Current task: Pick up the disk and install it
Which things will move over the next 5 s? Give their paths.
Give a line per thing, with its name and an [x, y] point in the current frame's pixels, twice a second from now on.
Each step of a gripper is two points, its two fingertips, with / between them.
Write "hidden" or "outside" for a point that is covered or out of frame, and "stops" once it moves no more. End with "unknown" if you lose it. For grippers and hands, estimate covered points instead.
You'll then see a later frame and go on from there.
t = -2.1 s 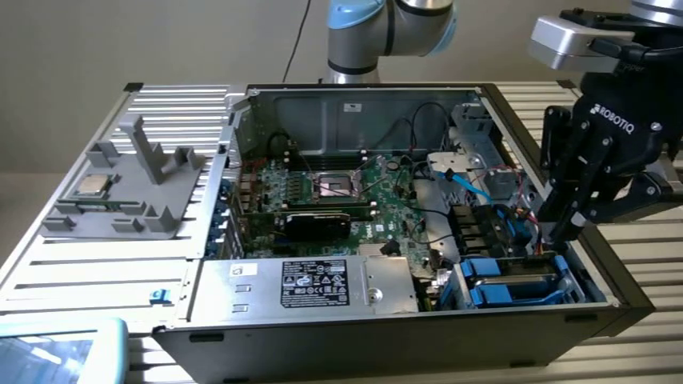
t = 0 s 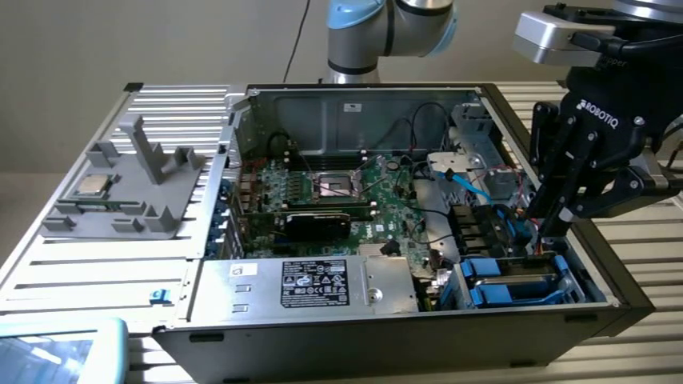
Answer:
gripper: [540, 215]/[553, 230] [537, 216]/[549, 231] [527, 217]/[538, 233] [524, 220]/[535, 235] [520, 224]/[530, 239] [517, 226]/[526, 241] [515, 226]/[523, 241] [513, 226]/[522, 241] stops

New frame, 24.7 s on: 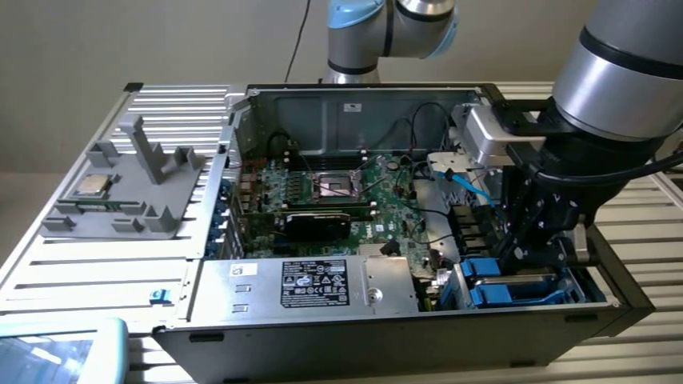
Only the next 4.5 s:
gripper: [510, 254]/[512, 258] [512, 254]/[514, 258] [514, 254]/[516, 259] [513, 255]/[515, 259] [513, 255]/[515, 260] [511, 250]/[518, 265] [514, 241]/[524, 262] [524, 232]/[535, 253] [535, 226]/[547, 248] [536, 224]/[549, 245]

